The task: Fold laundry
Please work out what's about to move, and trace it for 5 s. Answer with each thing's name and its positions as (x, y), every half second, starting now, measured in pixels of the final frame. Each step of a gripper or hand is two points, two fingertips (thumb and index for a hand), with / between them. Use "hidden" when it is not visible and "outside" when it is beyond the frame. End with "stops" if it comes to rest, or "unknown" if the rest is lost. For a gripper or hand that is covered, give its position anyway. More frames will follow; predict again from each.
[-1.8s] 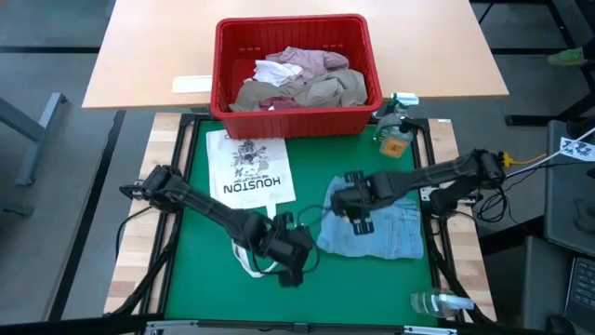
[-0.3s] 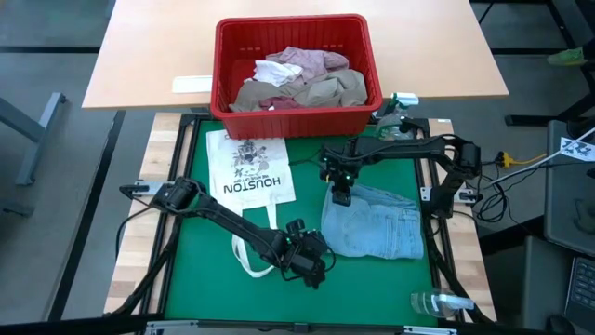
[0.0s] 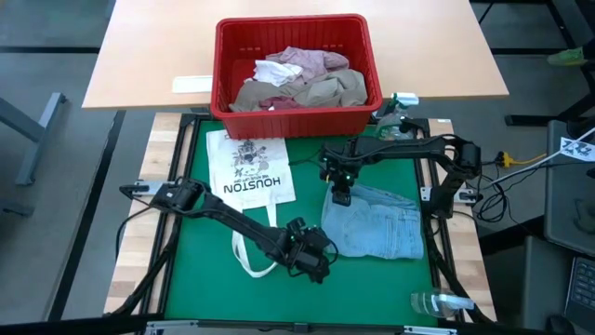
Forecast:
folded blue denim shorts: (370, 222) (370, 222) (371, 219) (372, 216) (372, 214) (373, 213) (373, 213) (373, 213) (374, 209) (374, 204) (367, 222)
robot's left gripper: (317, 239)/(322, 249) (320, 241)/(322, 244) (320, 241)/(321, 242) (320, 240)/(321, 243) (319, 239)/(322, 247) (319, 238)/(323, 247) (320, 240)/(324, 249) (332, 224)/(336, 233) (347, 215)/(350, 223) (340, 208)/(344, 216) (333, 204)/(337, 212)
robot's right gripper: (334, 200)/(335, 194) (335, 197)/(335, 196) (337, 183)/(337, 182) (342, 178)/(342, 177) (342, 177)/(343, 176) (343, 176)/(344, 170) (355, 162)/(358, 153) (365, 197)/(367, 188) (375, 188)/(379, 180) (372, 191)/(377, 184) (361, 219)/(363, 210)

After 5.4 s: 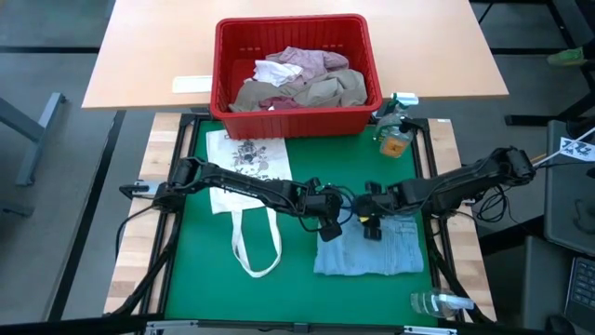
human hand: outside outside outside outside outside outside outside outside (271, 303)/(258, 291) (274, 284)/(262, 271) (275, 277)/(264, 263)
robot's left gripper: (334, 205)/(338, 213) (336, 200)/(340, 208) (337, 205)/(341, 212) (335, 193)/(340, 200) (326, 180)/(331, 187) (323, 161)/(328, 169) (318, 146)/(323, 154) (309, 96)/(316, 102) (285, 58)/(292, 61) (283, 75)/(290, 78) (286, 95)/(292, 98)
robot's right gripper: (358, 221)/(359, 212) (372, 220)/(373, 211) (386, 220)/(387, 211) (388, 213)/(390, 204) (380, 204)/(381, 194) (346, 208)/(347, 198) (336, 208)/(338, 198) (334, 208)/(335, 198) (333, 201)/(335, 191) (332, 201)/(335, 191) (333, 195)/(336, 186)

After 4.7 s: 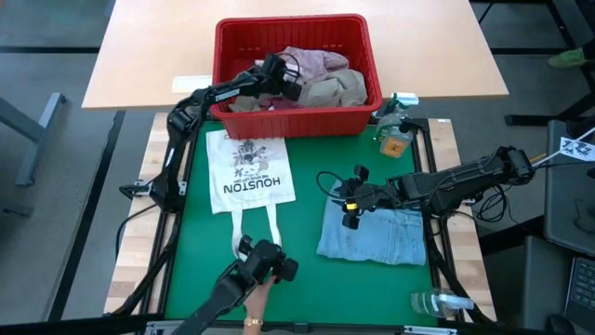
khaki shorts: (305, 93) (305, 93) (307, 92) (309, 91) (311, 87) (307, 82) (301, 80) (299, 82) (298, 84) (299, 86) (302, 88)
human hand: (275, 276)/(264, 263) (274, 277)/(264, 263) (274, 283)/(263, 269) (273, 289)/(262, 275) (270, 303)/(259, 290) (266, 315)/(256, 302) outside outside outside outside outside
robot's left gripper: (285, 85)/(292, 87) (286, 96)/(292, 98) (290, 99)/(290, 99) (296, 85)/(296, 85) (298, 67)/(298, 67) (294, 54)/(294, 54) (284, 42)/(284, 42) (282, 41)/(282, 41) (287, 46)/(287, 46) stops
robot's right gripper: (332, 201)/(335, 191) (333, 194)/(336, 184) (333, 193)/(337, 183) (333, 193)/(337, 183) (333, 193)/(337, 183) (336, 181)/(341, 171) (347, 134)/(353, 127) (340, 116)/(345, 110) (336, 109)/(343, 103) (329, 108)/(334, 102) (325, 106)/(325, 105)

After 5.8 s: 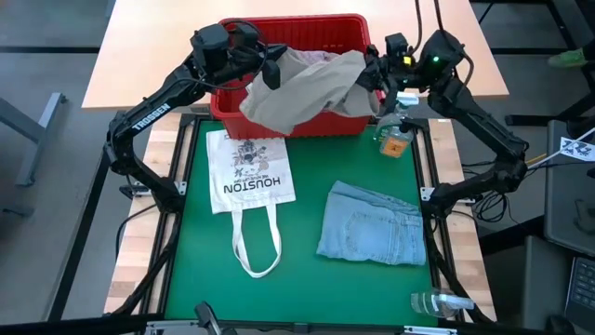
khaki shorts: (307, 90) (310, 97) (310, 97) (310, 97) (310, 97) (311, 97) (312, 97) (312, 103) (312, 133) (307, 160) (309, 192)
robot's left gripper: (286, 46)/(286, 46) (279, 40)/(285, 46) (249, 111)/(253, 120) (248, 123)/(252, 132) (260, 128)/(262, 138) (264, 130)/(266, 140) (262, 132)/(262, 133) (251, 121)/(251, 121) (251, 150)/(251, 150) (256, 206)/(256, 206) (260, 252)/(260, 252)
robot's right gripper: (343, 70)/(343, 70) (344, 70)/(343, 69) (343, 69)/(343, 68) (343, 69)/(343, 69) (343, 70)/(343, 70) (343, 70)/(343, 70) (343, 72)/(343, 72) (344, 76)/(344, 75) (361, 136)/(361, 135) (372, 192)/(372, 191) (384, 240)/(384, 239)

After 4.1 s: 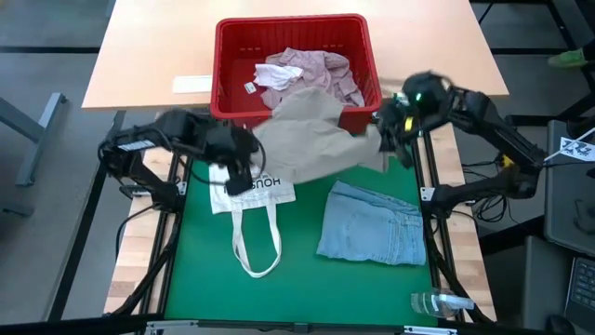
khaki shorts: (312, 141) (306, 165) (310, 199) (315, 225) (317, 234) stops
robot's left gripper: (252, 162)/(252, 162) (257, 214)/(257, 214) (256, 257)/(256, 257) (260, 275)/(260, 276) (258, 274)/(260, 280) (264, 263)/(267, 271) (278, 236)/(280, 243) (282, 222)/(285, 229) (282, 222)/(285, 229) (282, 222)/(285, 229) (271, 205)/(275, 212)
robot's right gripper: (365, 151)/(365, 150) (372, 200)/(372, 199) (389, 247)/(389, 246) (396, 270)/(396, 269) (401, 276)/(401, 275) (414, 275)/(410, 266) (380, 223)/(377, 214) (357, 182)/(357, 173) (352, 164)/(354, 157) (343, 170)/(346, 164) (346, 166)/(347, 165)

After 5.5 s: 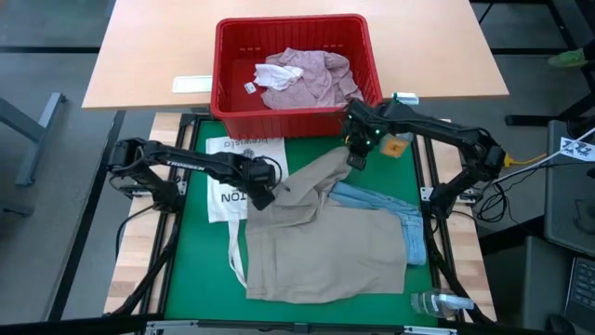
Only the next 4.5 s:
robot's left gripper: (255, 184)/(260, 190) (250, 178)/(255, 184) (249, 181)/(250, 182) (240, 179)/(241, 179) stops
robot's right gripper: (351, 156)/(351, 156) (354, 151)/(354, 151) (370, 154)/(370, 154) (381, 149)/(381, 149) (380, 150)/(380, 150) (382, 154)/(385, 150) (358, 151)/(361, 142) (347, 149)/(349, 140) (352, 159)/(353, 150) (351, 162)/(351, 154)

